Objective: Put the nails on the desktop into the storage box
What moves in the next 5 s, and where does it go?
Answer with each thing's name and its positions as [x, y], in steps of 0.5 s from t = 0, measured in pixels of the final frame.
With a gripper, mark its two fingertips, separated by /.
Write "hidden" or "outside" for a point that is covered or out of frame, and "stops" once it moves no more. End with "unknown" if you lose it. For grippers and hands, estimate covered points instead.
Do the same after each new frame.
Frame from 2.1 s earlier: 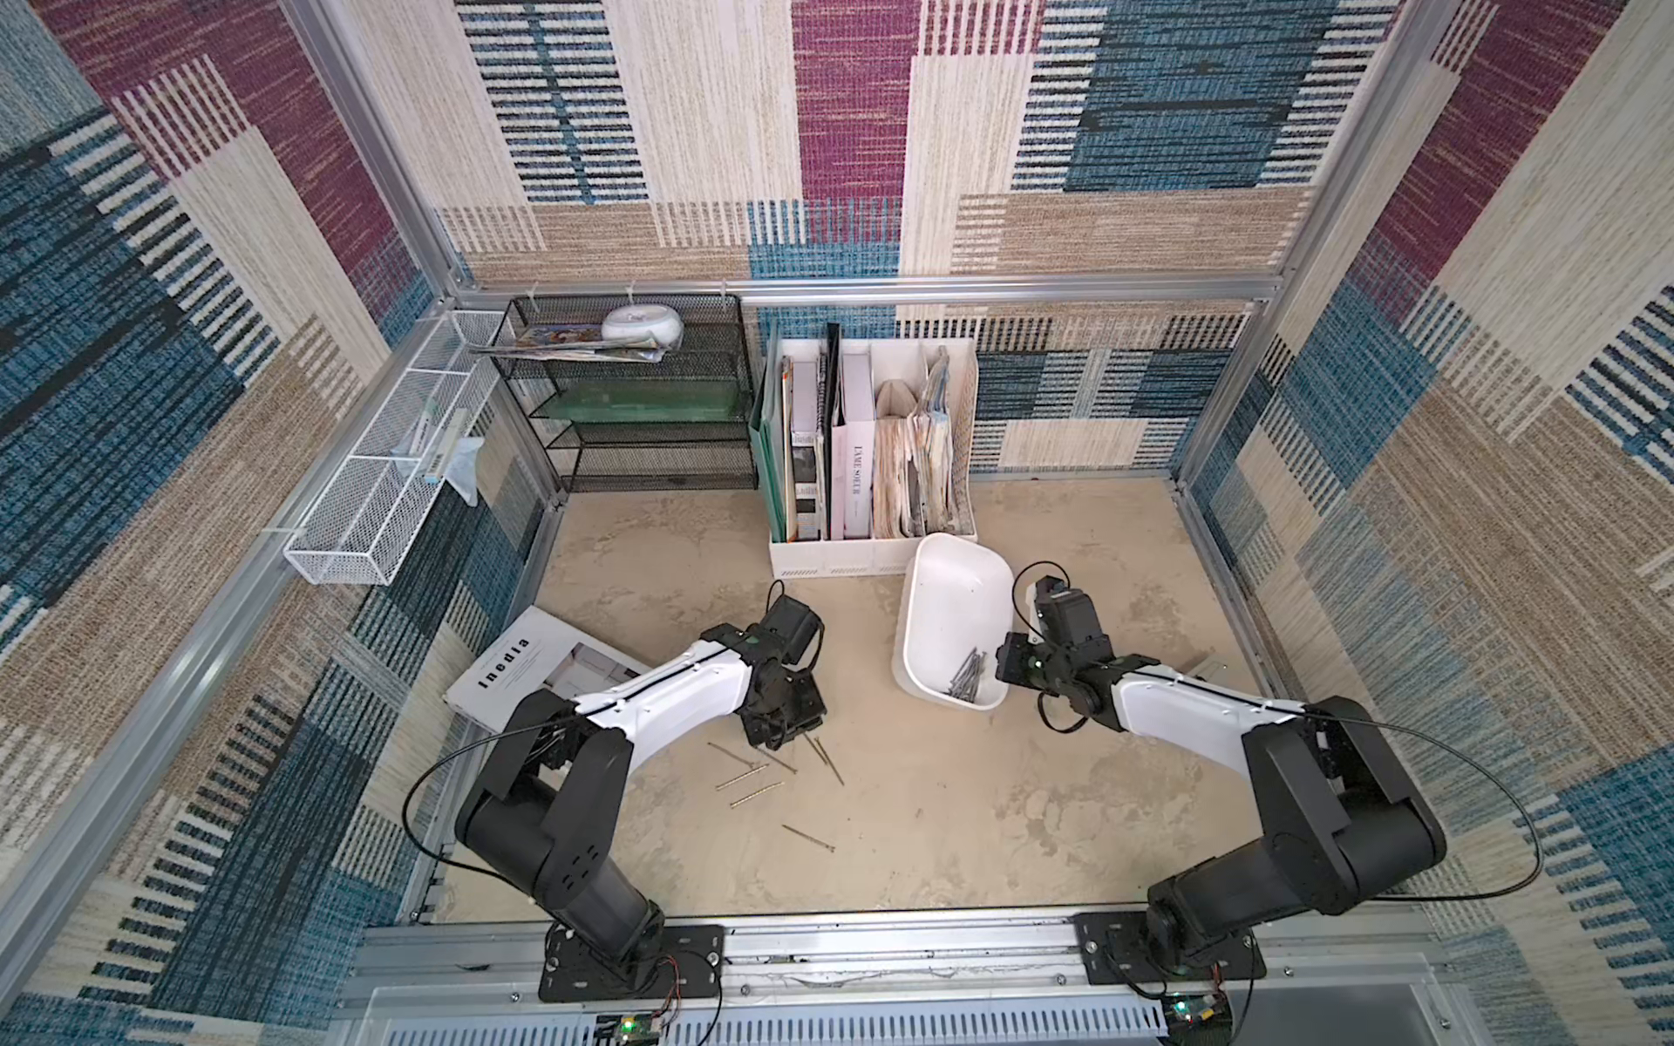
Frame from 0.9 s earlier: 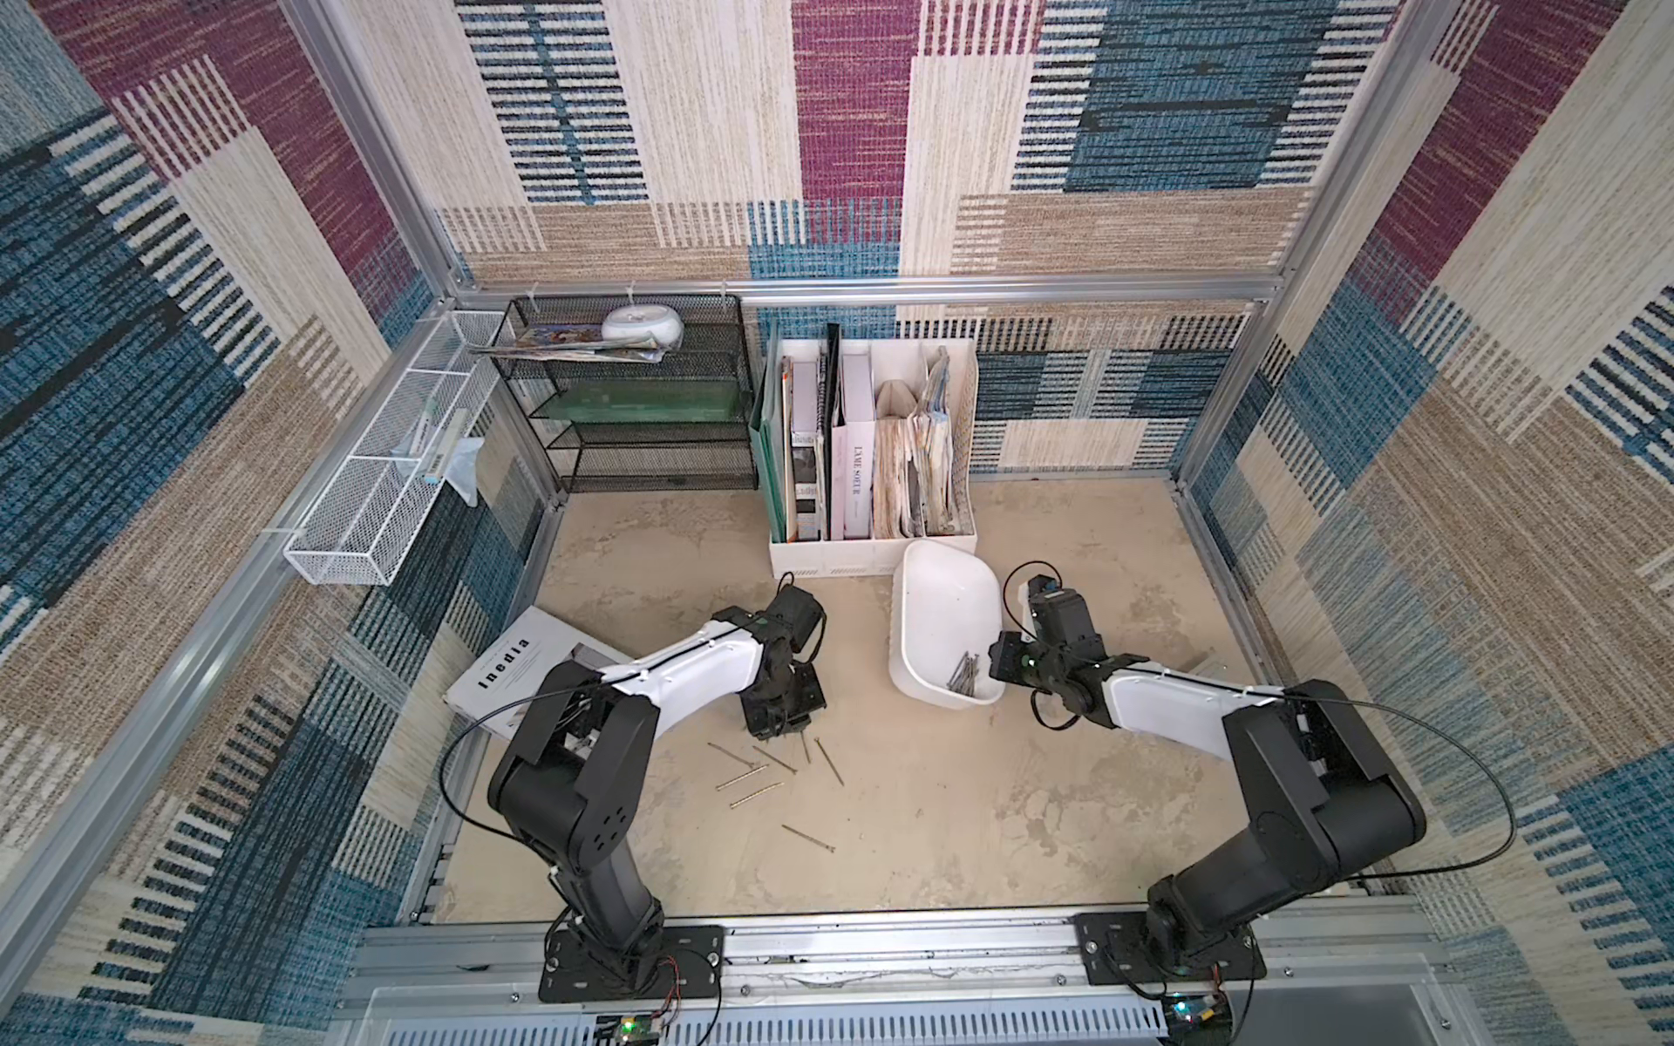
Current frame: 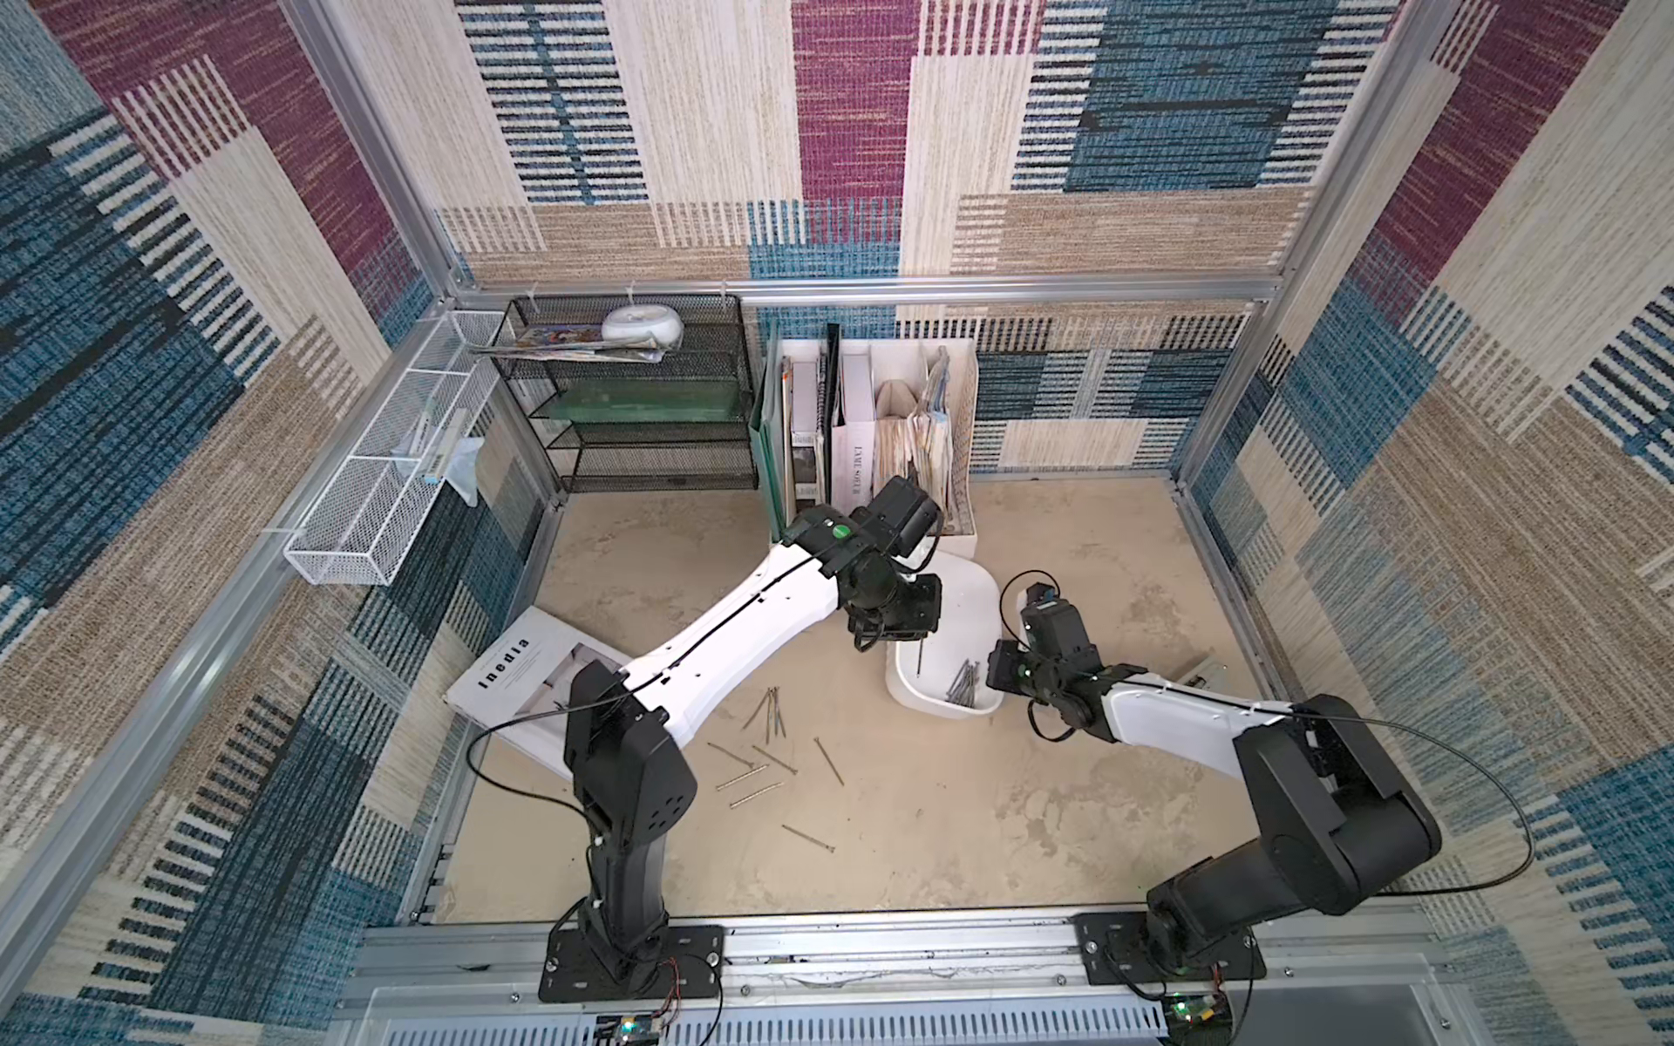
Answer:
thin metal nail: [921, 656] [934, 662] [931, 673] [954, 683] stops
thin metal nail: [829, 761] [829, 761] [829, 761] [829, 761] [831, 763] [834, 764] [838, 735] [865, 665] [925, 670] [960, 681] [960, 683]
left gripper: [913, 641]/[926, 641] [929, 646]/[939, 646] [891, 673]/[910, 671] [817, 732]/[848, 724] [809, 756]/[835, 748] [822, 761]/[837, 757] [831, 735]/[841, 732] [859, 661]/[870, 659] [914, 660]/[928, 657] [917, 648]/[939, 646] [814, 767]/[847, 771]

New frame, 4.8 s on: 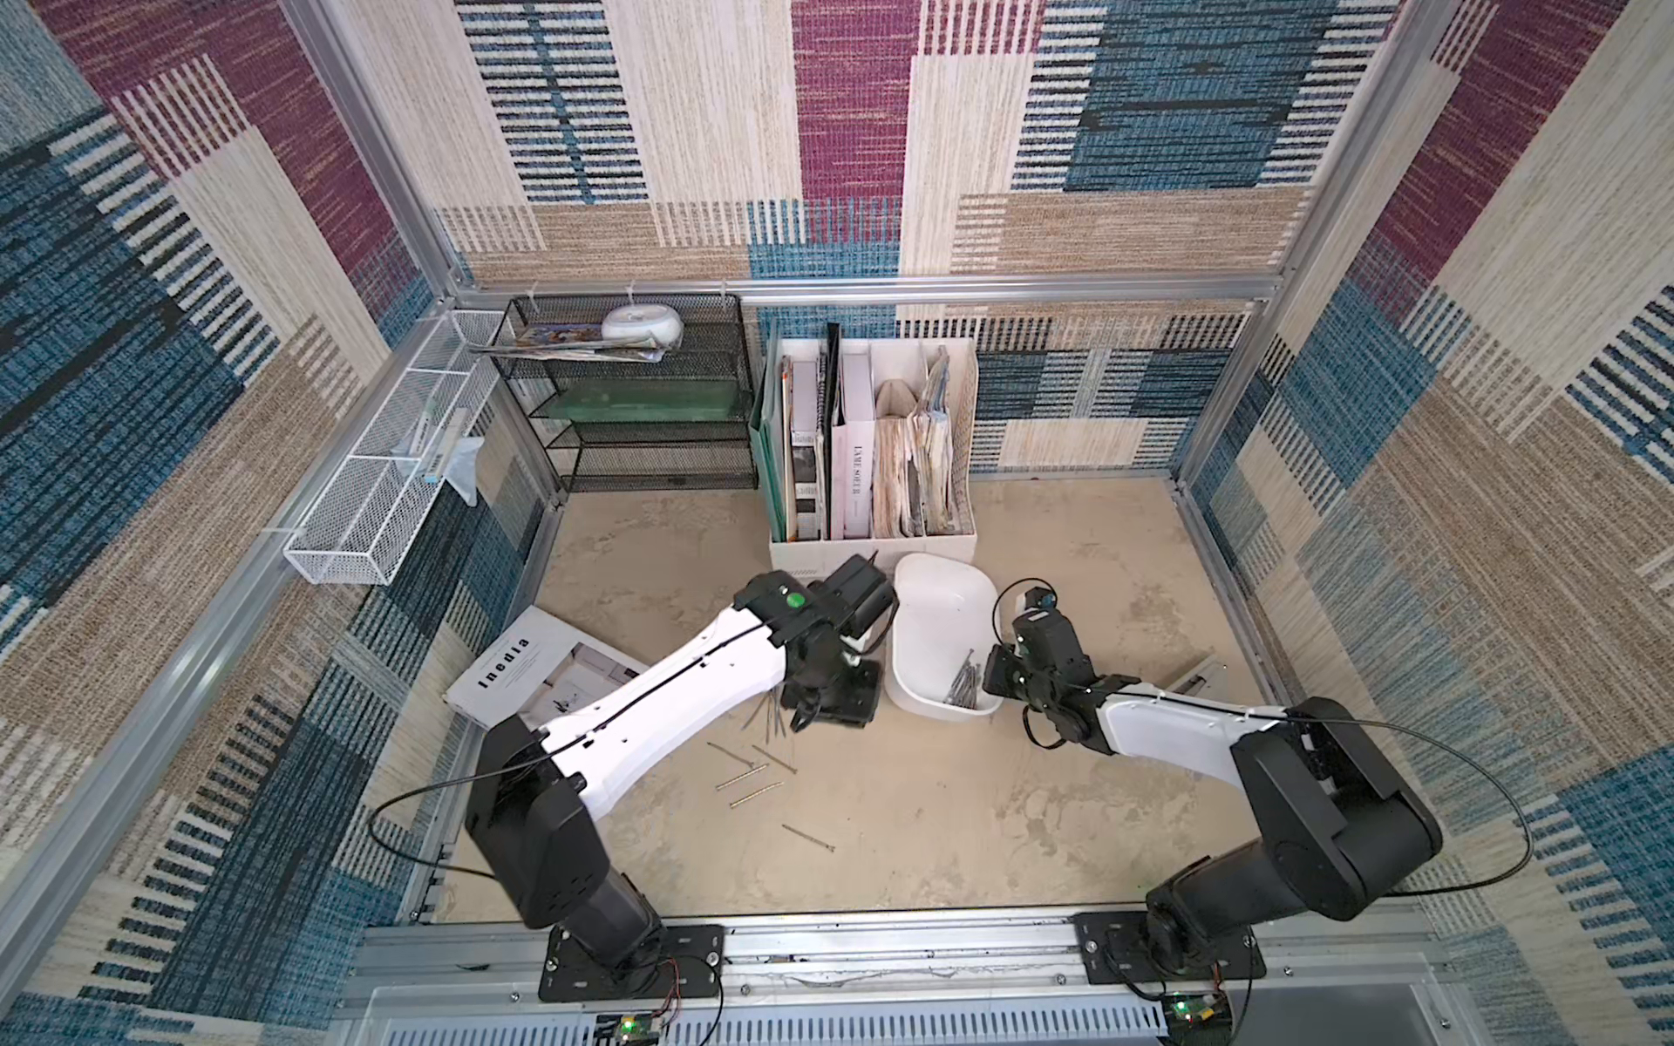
thin metal nail: [808, 837] [808, 837] hidden hidden hidden hidden hidden hidden hidden [822, 745] [896, 692]
left gripper: [829, 727]/[861, 727] [792, 826]/[827, 837] [782, 879]/[811, 894] [795, 860]/[817, 870] [811, 837]/[830, 843] [816, 807]/[834, 813] [812, 775]/[830, 783] [810, 771]/[826, 778] [809, 773]/[821, 779] [819, 741]/[829, 744] [892, 684]/[903, 685]

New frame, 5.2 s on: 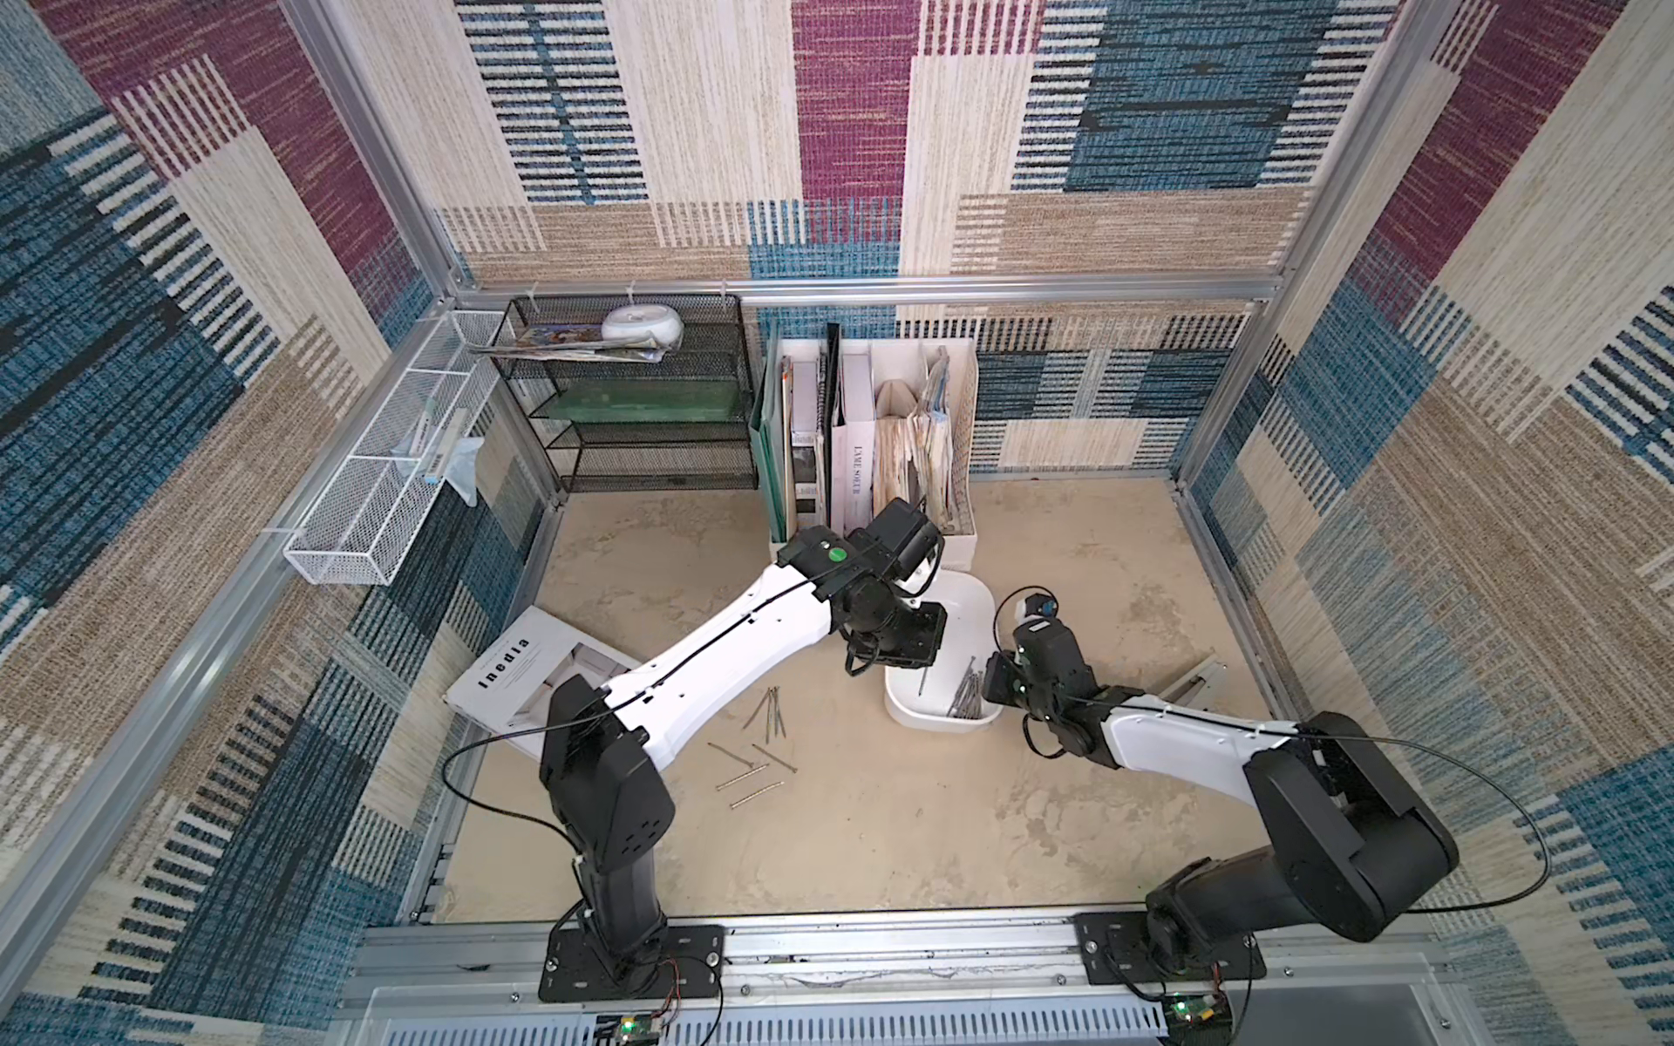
thin metal nail: [923, 677] [931, 690] [955, 690] stops
thin metal nail: [774, 758] [774, 758] [774, 758] [774, 758] [774, 758] [774, 758] [777, 766] [835, 721] [904, 668] [914, 678] [920, 699]
left gripper: [921, 667]/[931, 667] [926, 680]/[939, 680] [848, 711]/[875, 706] [755, 764]/[785, 752] [754, 773]/[785, 761] [758, 772]/[785, 761] [769, 769]/[782, 764] [828, 721]/[840, 718] [899, 665]/[909, 665] [907, 676]/[919, 675] [886, 705]/[911, 704]

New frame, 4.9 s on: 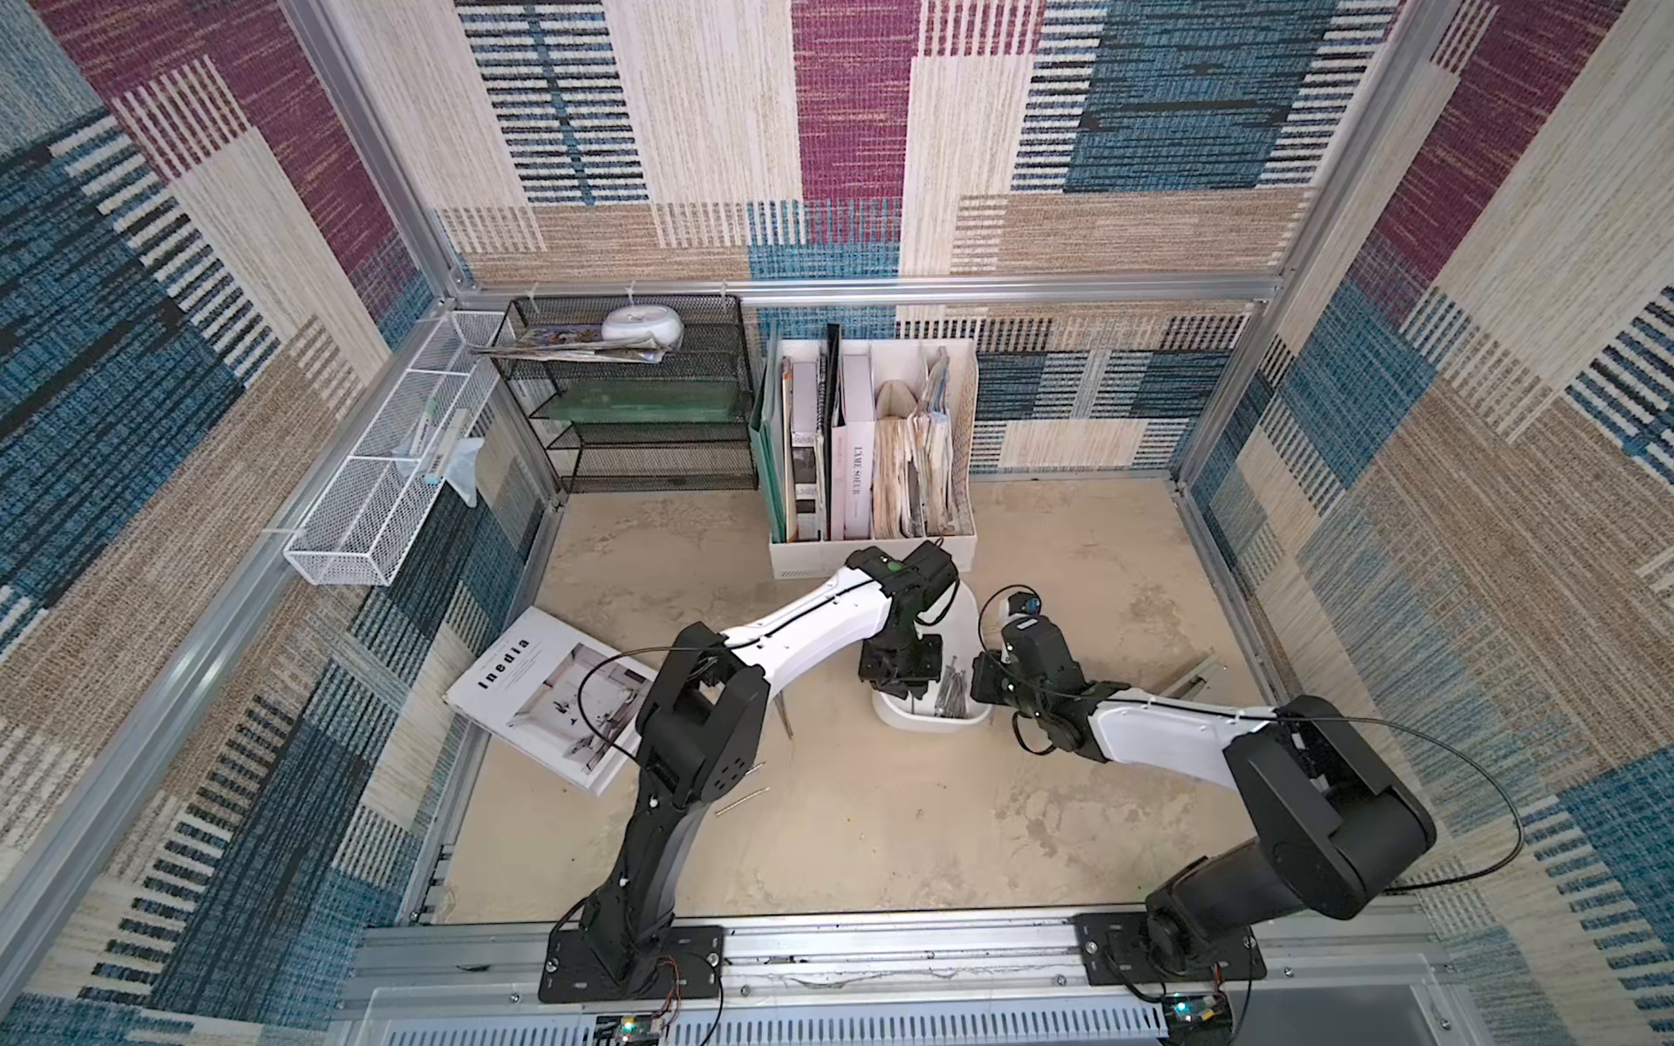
left gripper: [900, 698]/[923, 696] [800, 751]/[829, 761] [743, 782]/[774, 790] [732, 803]/[766, 811] [739, 807]/[754, 812] [756, 790]/[785, 795] [738, 782]/[769, 790] [727, 811]/[761, 818] [738, 784]/[772, 788] [748, 758]/[782, 758] [703, 843]/[737, 825]

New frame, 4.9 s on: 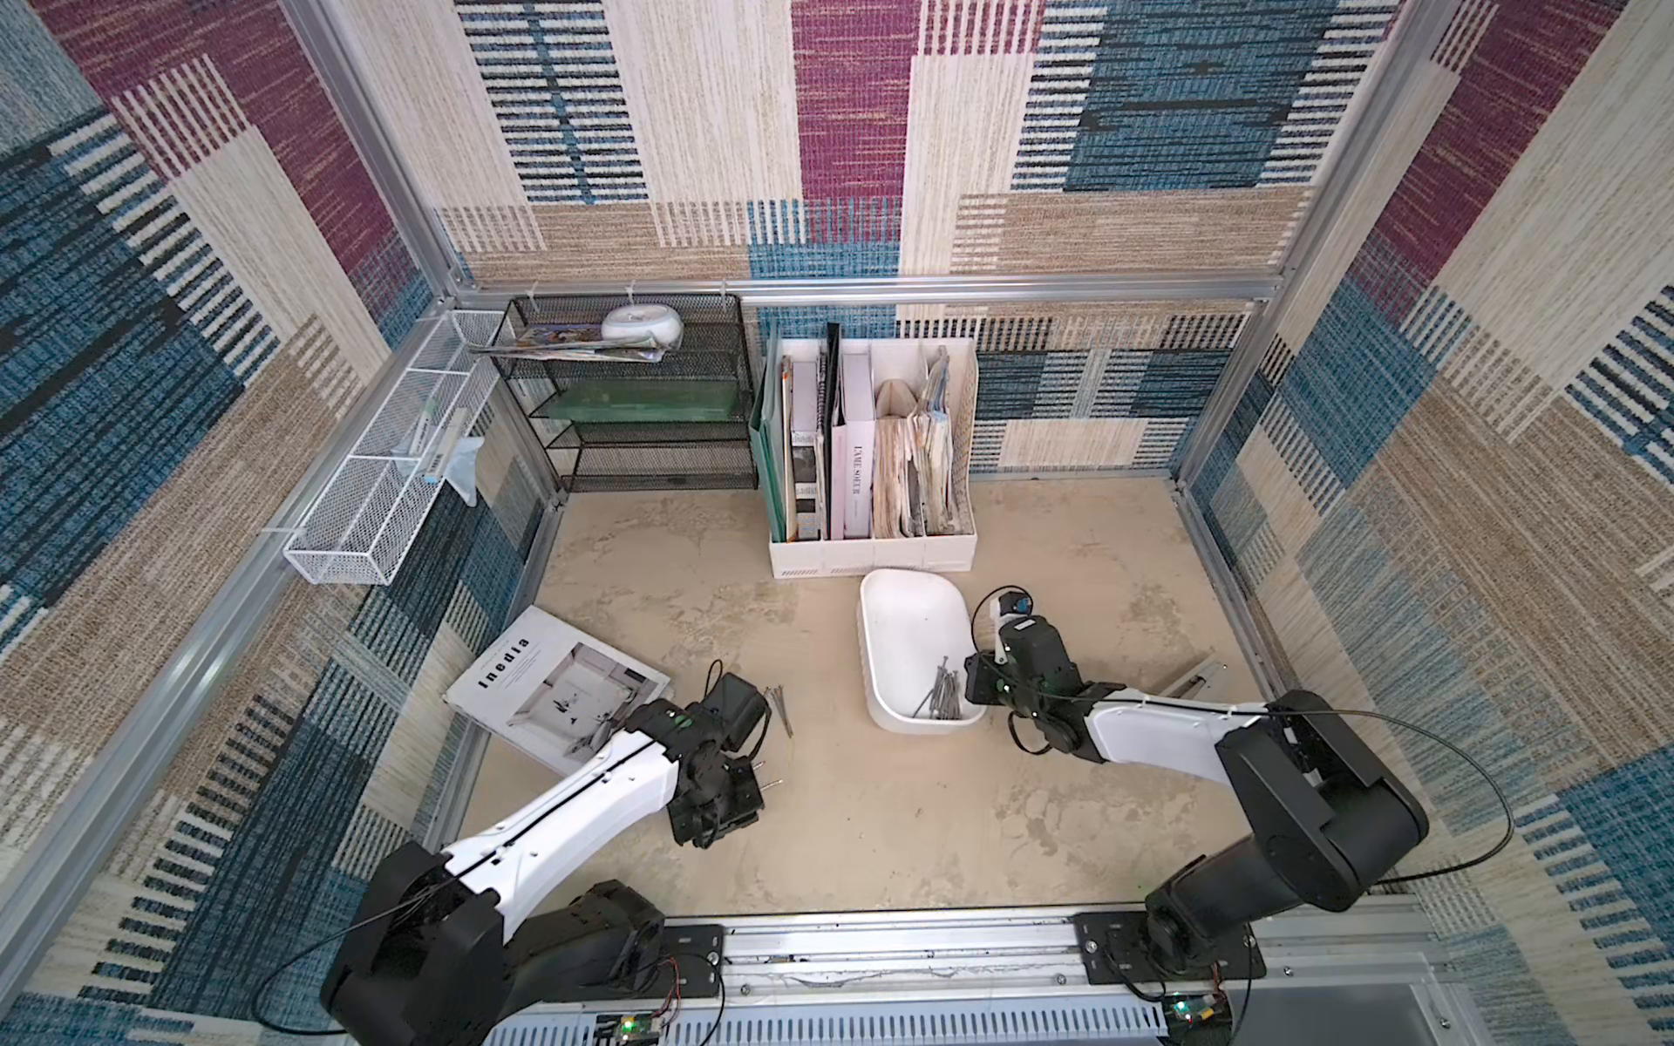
thin metal nail: hidden hidden hidden [745, 730] [745, 730] [733, 747] [732, 756] stops
thin metal nail: hidden hidden hidden [756, 711] [751, 714] [758, 716] [779, 675] [846, 651] [913, 669] [931, 688] [941, 693]
left gripper: [704, 845]/[738, 826] [701, 834]/[735, 818] [748, 751]/[779, 743] [753, 711]/[785, 701] [738, 706]/[774, 703] [750, 713]/[764, 713] [771, 672]/[784, 671] [838, 648]/[851, 646] [904, 665]/[920, 662] [850, 690]/[877, 686] [751, 730]/[786, 718]

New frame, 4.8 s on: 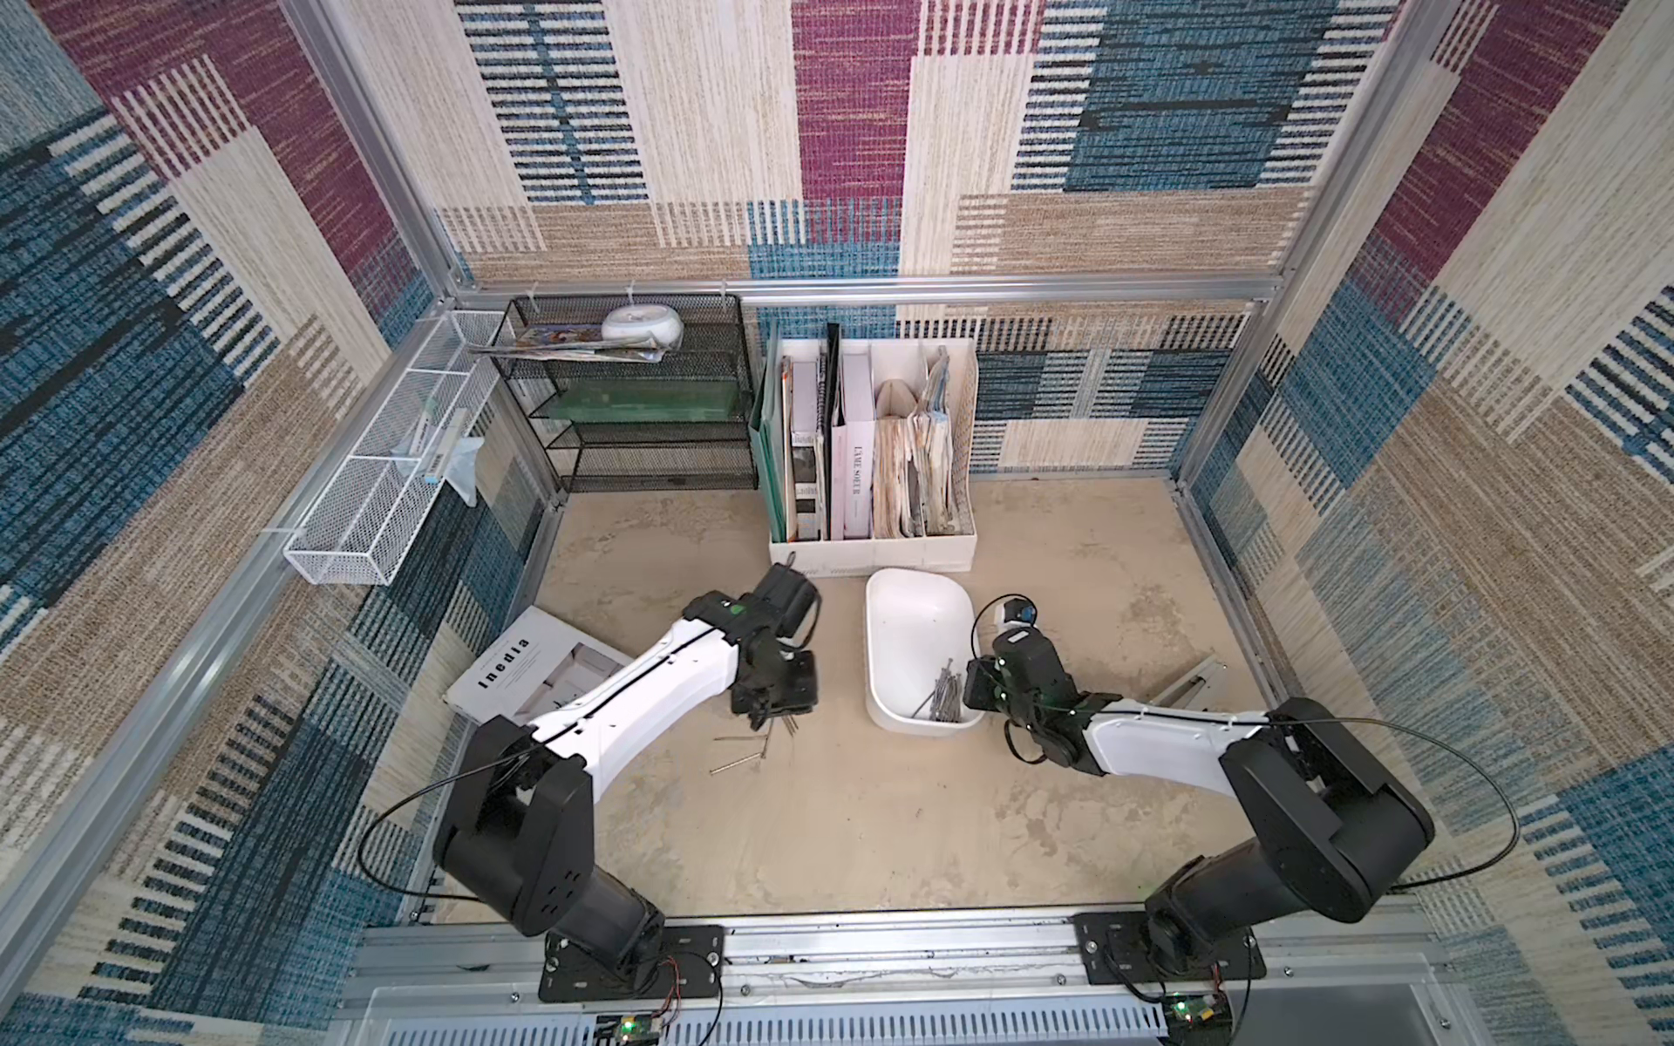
thin metal nail: [732, 761] [732, 761] [732, 761] [732, 761] [732, 761] [737, 758] [756, 748] hidden hidden [761, 852] [761, 852]
left gripper: [761, 724]/[795, 714] [736, 739]/[772, 724] [711, 753]/[748, 735] [717, 751]/[750, 734] [723, 749]/[753, 733] [735, 743]/[754, 733] [751, 725]/[762, 720] [772, 666]/[787, 661] [764, 711]/[787, 710] [755, 757]/[787, 759] [753, 815]/[788, 814]

